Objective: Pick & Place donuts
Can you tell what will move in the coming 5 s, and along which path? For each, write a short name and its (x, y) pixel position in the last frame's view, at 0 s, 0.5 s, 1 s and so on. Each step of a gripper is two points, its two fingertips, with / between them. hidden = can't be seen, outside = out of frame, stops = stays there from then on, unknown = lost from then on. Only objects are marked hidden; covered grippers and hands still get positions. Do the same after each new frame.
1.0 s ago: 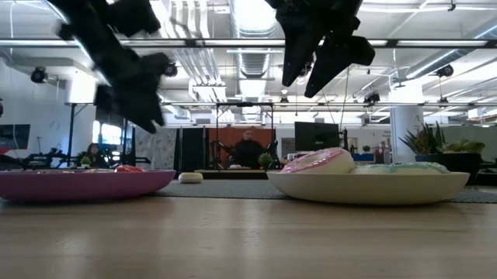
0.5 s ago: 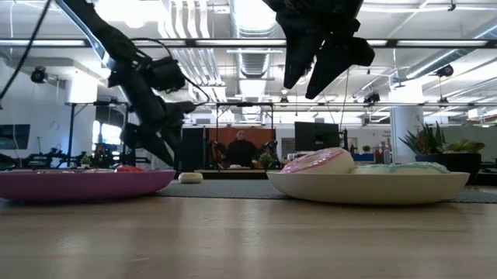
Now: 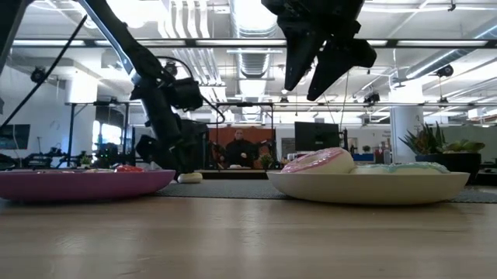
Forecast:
small cream donut: (190, 177) (188, 170) (144, 162) (119, 169) (118, 176) stops
robot's left gripper: (183, 177)/(190, 174) (188, 165)/(189, 165) (141, 125)/(141, 125) (128, 177)/(127, 177) (129, 134)/(126, 130) (106, 81)/(100, 70) (88, 57)/(81, 41) outside outside (81, 18)/(61, 1) (83, 37)/(61, 28)
robot's right gripper: (290, 91)/(309, 99) (290, 91)/(308, 99) (287, 91)/(306, 99) (269, 81)/(290, 93) (270, 78)/(292, 93) (269, 34)/(283, 59) (336, 16)/(337, 49) (371, 58)/(367, 85) (401, 136)/(398, 154) (406, 146)/(404, 163) (406, 147)/(404, 163)

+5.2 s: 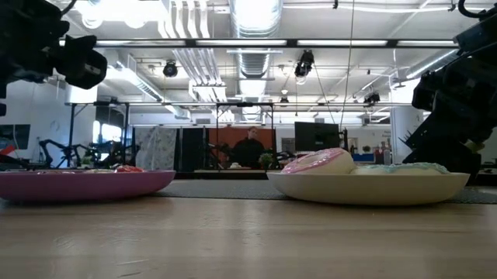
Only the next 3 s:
robot's right gripper: (406, 146)/(403, 163) (406, 146)/(404, 163) (406, 146)/(404, 163) (401, 87)/(390, 108) (425, 49)/(402, 67) (430, 47)/(404, 64) (429, 50)/(404, 67)

